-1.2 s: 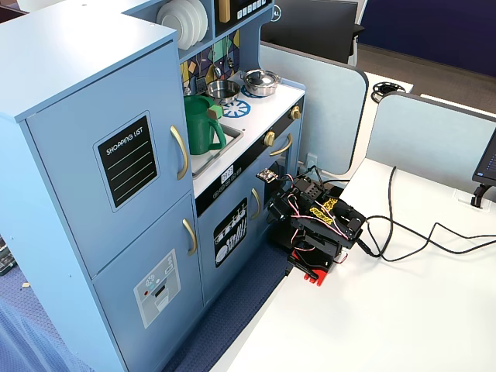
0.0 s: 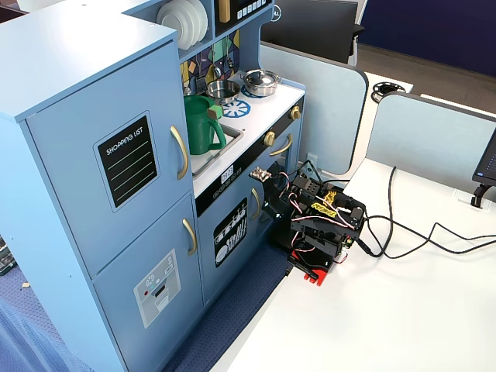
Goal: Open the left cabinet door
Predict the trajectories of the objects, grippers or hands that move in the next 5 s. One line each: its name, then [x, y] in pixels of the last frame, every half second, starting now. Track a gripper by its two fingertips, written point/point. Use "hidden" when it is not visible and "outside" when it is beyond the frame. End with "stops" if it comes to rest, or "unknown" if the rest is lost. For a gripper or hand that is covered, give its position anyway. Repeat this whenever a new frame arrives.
blue cabinet door with shopping list: [119, 155] [119, 155] [119, 155] [119, 155] [123, 157] [130, 161] [131, 161] [132, 162] [134, 164] [152, 194] [152, 195]
black robot gripper: [263, 218]/[259, 222] [237, 191]/[233, 199] [210, 164]/[208, 176] [193, 157]/[192, 171] [188, 163]/[189, 179] [192, 172]/[195, 189] [212, 161]/[213, 177] [211, 157]/[211, 173] [204, 156]/[204, 172] [218, 204]/[223, 221] [214, 177]/[215, 192]

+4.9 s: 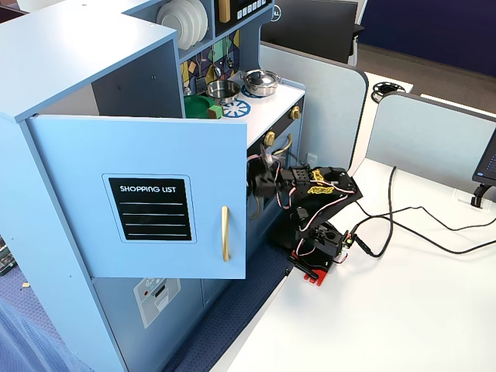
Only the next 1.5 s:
black robot gripper: [206, 170]/[208, 187] [245, 205]/[243, 213] [260, 214]/[257, 219] [268, 216]/[266, 220]

